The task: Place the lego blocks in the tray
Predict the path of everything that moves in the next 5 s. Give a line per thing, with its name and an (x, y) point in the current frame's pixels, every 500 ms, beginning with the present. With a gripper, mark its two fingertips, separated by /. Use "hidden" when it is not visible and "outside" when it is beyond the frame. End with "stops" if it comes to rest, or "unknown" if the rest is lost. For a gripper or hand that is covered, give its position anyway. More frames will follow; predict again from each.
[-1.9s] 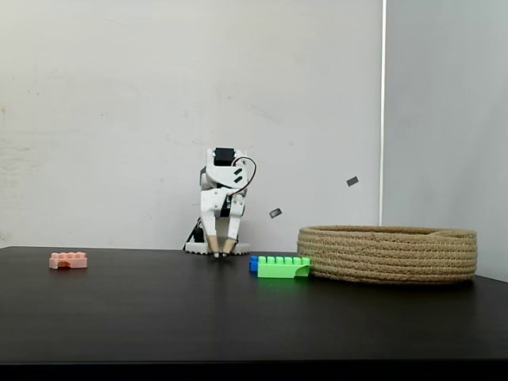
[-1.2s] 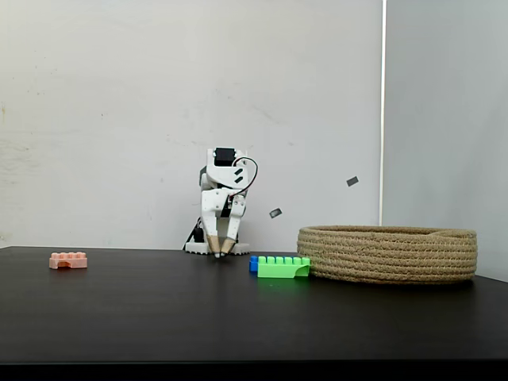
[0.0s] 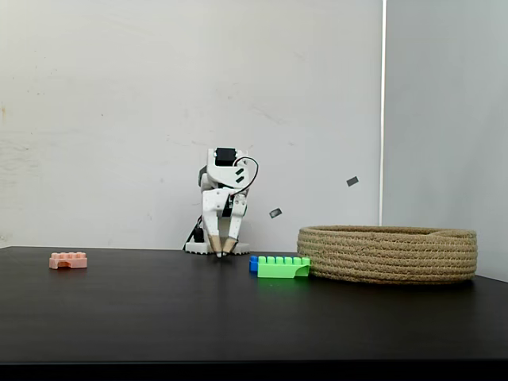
blue lego block: (271, 264) (271, 264) (271, 264) (271, 264) (271, 264) (271, 264) (271, 264) (270, 264) (271, 237) (272, 204) (359, 195)
gripper: (226, 271)/(226, 271) (232, 257)/(225, 249) (247, 243)/(221, 236) (251, 248)/(221, 244) (256, 261)/(214, 258) (257, 273)/(214, 271) (260, 277)/(219, 276) (274, 284)/(249, 283) (269, 280)/(257, 280) (283, 210)/(273, 207) (363, 202)/(354, 192)

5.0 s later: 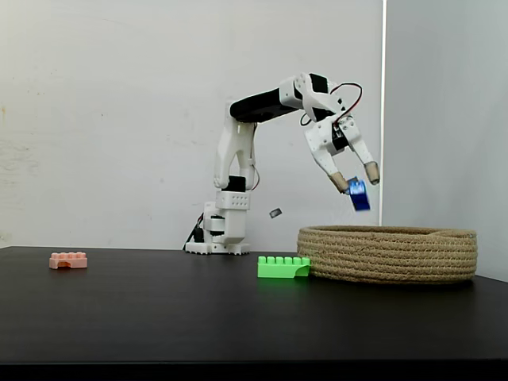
green lego block: (283, 267) (283, 267) (283, 267) (283, 267) (283, 267) (283, 267) (283, 267) (282, 266) (278, 260) (280, 202) (367, 179)
gripper: (363, 202)/(354, 192) (321, 195)/(277, 176) (254, 229)/(200, 222) (263, 249)/(213, 247) (262, 271)/(212, 269) (261, 283)/(213, 281) (265, 293)/(221, 292) (273, 298)/(235, 297) (285, 299)/(271, 298) (287, 218)/(275, 215) (378, 197)/(371, 191)

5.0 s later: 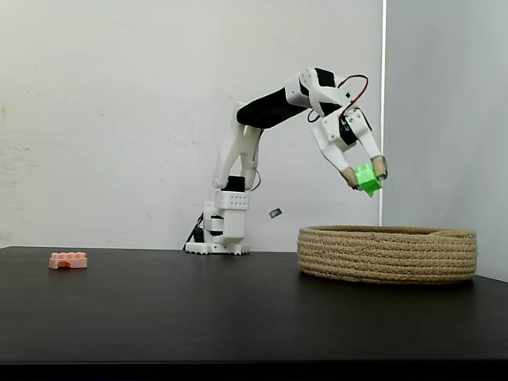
pink lego block: (68, 260) (68, 260) (68, 260) (68, 260) (68, 260) (68, 260) (68, 260) (67, 260) (69, 255) (95, 229) (231, 201)
gripper: (378, 197)/(371, 191) (360, 225)/(331, 208) (217, 202)/(169, 176) (100, 205)/(54, 169) (59, 260)/(2, 237) (70, 272)/(15, 255) (61, 286)/(8, 273) (59, 290)/(21, 280) (56, 294)/(42, 290) (75, 269)/(62, 264) (242, 191)/(236, 181)

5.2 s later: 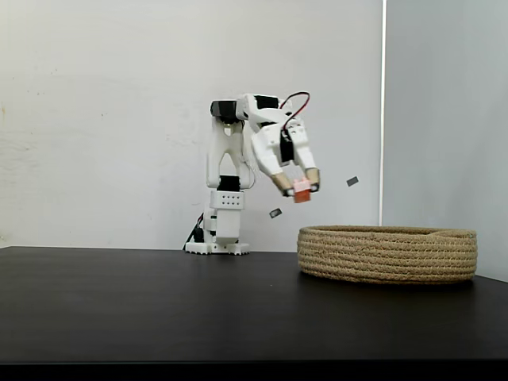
pink lego block: (302, 190) (359, 229) hidden hidden hidden hidden hidden hidden hidden hidden hidden
gripper: (305, 195)/(302, 185) (357, 195)/(355, 157) (255, 202)/(254, 200) (236, 260)/(236, 260) (233, 273)/(233, 273) stops

